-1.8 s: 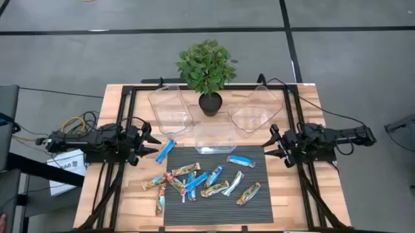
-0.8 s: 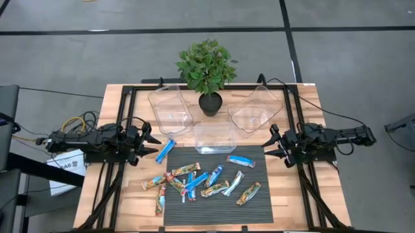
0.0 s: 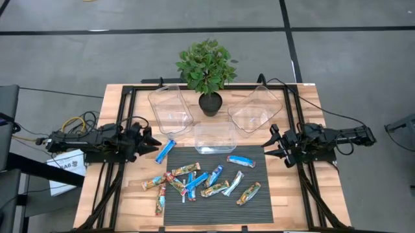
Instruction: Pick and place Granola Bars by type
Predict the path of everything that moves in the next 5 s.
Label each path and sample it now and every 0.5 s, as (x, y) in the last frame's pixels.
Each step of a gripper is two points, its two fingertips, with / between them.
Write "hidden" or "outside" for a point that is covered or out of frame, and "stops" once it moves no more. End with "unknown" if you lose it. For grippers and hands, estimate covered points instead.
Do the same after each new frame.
robot's left gripper: (162, 145)/(159, 149) (161, 147)/(158, 151) (165, 138)/(164, 144) (167, 126)/(169, 132) (152, 144)/(157, 149) (152, 149)/(157, 153) (157, 152)/(165, 158) (160, 150)/(167, 156) (162, 151)/(168, 157) (166, 155)/(167, 157) (171, 154)/(172, 155)

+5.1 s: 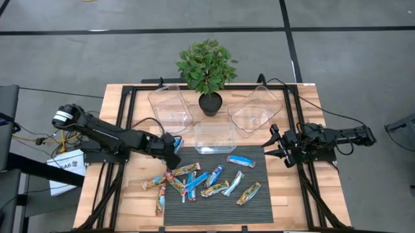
blue granola bar: (172, 150) (188, 147) (187, 130) (183, 109) (178, 88) (175, 87) (166, 93) (163, 98) (165, 102) (167, 105) (170, 112)
robot's left gripper: (175, 155)/(176, 155) (192, 151)/(192, 151) (195, 147)/(195, 148) (195, 117)/(195, 118) (182, 88)/(183, 88) (179, 87)/(180, 88) (167, 96)/(168, 97) (163, 97)/(163, 99) (165, 106)/(166, 108) stops

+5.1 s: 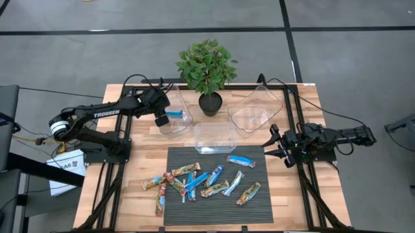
robot's left gripper: (163, 104)/(165, 108) (171, 98)/(173, 102) (191, 102)/(192, 105) (195, 109)/(196, 113) (196, 141)/(195, 145) (183, 178)/(181, 182) (178, 185)/(176, 190) (187, 180)/(187, 185) (196, 174)/(198, 178) stops

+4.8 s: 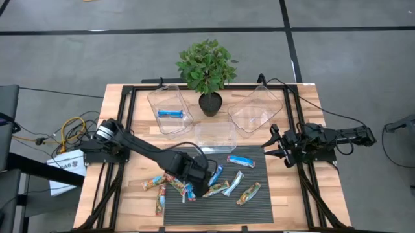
blue granola bar: (196, 182) (196, 182) (196, 182) (196, 182) (196, 182) (197, 182) (200, 182) (211, 179) (226, 175) (236, 167) (221, 146)
robot's left gripper: (197, 176)/(199, 180) (196, 178)/(199, 183) (197, 177)/(201, 186) (198, 178)/(201, 184) (196, 180)/(198, 185) (196, 180)/(198, 186) (198, 183)/(198, 184) (208, 185)/(208, 186) (227, 178)/(228, 179) (237, 177)/(237, 178) (219, 152)/(219, 152)

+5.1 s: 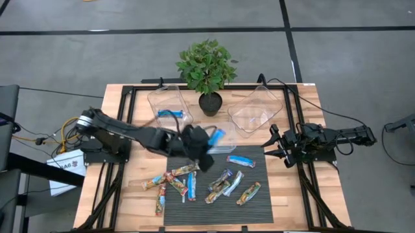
blue granola bar: (215, 138) (179, 112) (168, 105) (163, 103) (166, 103) hidden hidden (174, 123) stops
robot's left gripper: (212, 144)/(212, 145) (178, 117)/(178, 118) (166, 109)/(167, 110) (161, 106)/(161, 107) (164, 105)/(165, 106) (170, 111)/(171, 112) (172, 115)/(172, 115) (171, 113)/(173, 116) (171, 109)/(173, 113) (182, 116)/(183, 120) (188, 140)/(187, 145)

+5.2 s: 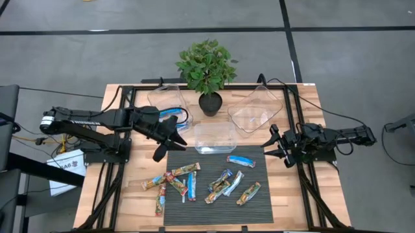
robot's left gripper: (187, 145)/(186, 149) (183, 169)/(181, 174) (180, 185)/(178, 190) (173, 181)/(171, 186) (175, 179)/(169, 187) (175, 179)/(169, 187) (160, 174)/(160, 184) (152, 176)/(153, 185) (151, 177)/(153, 185) (153, 178)/(154, 185) (155, 181)/(155, 183)

